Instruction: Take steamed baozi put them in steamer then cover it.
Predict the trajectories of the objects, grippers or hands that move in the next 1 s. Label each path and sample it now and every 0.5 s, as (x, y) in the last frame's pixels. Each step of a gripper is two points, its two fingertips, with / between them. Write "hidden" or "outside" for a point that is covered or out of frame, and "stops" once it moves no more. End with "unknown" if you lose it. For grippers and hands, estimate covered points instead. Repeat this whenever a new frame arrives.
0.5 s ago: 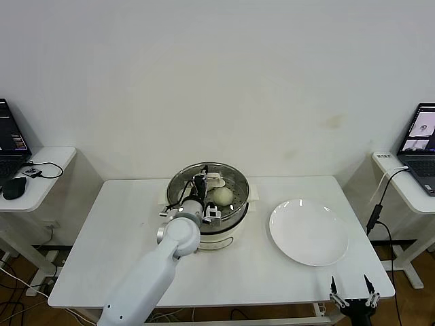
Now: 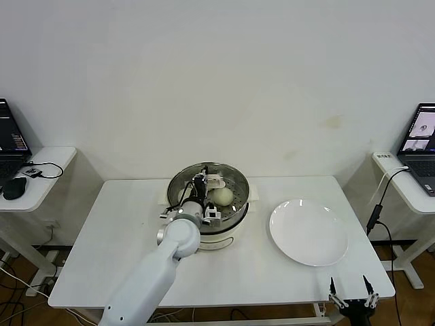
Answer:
robot's left gripper: (206, 166)/(206, 169) (197, 160)/(201, 175) (183, 171)/(195, 193)

